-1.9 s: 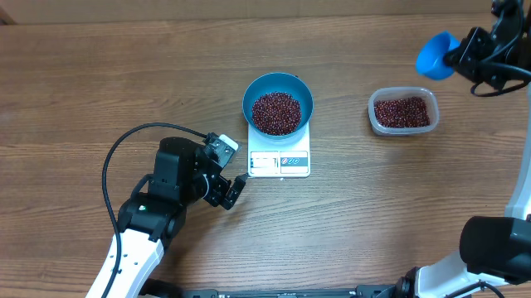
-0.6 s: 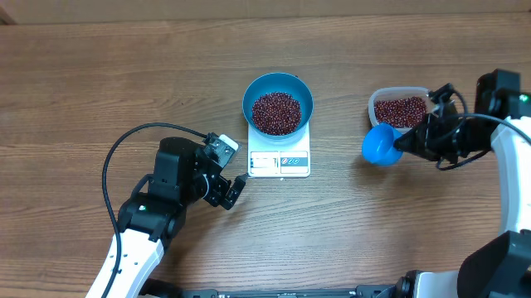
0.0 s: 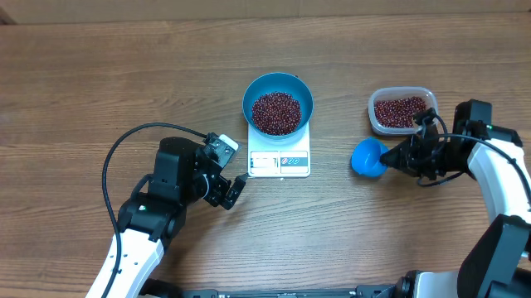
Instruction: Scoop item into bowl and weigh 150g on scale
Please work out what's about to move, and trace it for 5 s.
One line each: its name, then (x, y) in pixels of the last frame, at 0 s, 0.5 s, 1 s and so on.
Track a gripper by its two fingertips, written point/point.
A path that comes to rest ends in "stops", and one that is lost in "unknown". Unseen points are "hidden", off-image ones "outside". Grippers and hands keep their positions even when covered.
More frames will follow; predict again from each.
blue measuring scoop: (380, 159) (381, 162) (382, 164) (391, 177) (389, 175) stops
robot's right gripper: (382, 160)/(383, 161) (382, 160)/(392, 167) (392, 163)/(415, 176) (411, 135)/(445, 155) (388, 103)/(433, 113) (360, 120)/(407, 120) (367, 80)/(417, 76) (397, 95)/(451, 83) (388, 144)/(440, 133) (381, 163)/(430, 152) (376, 170)/(421, 161)

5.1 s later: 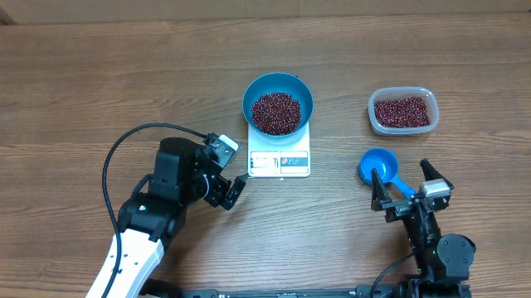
robot's left gripper: (212, 152)/(245, 177) (212, 152)/(245, 177) (211, 157)/(244, 182) (179, 140)/(221, 162) (154, 163)/(199, 176) (143, 171)/(189, 177) stops

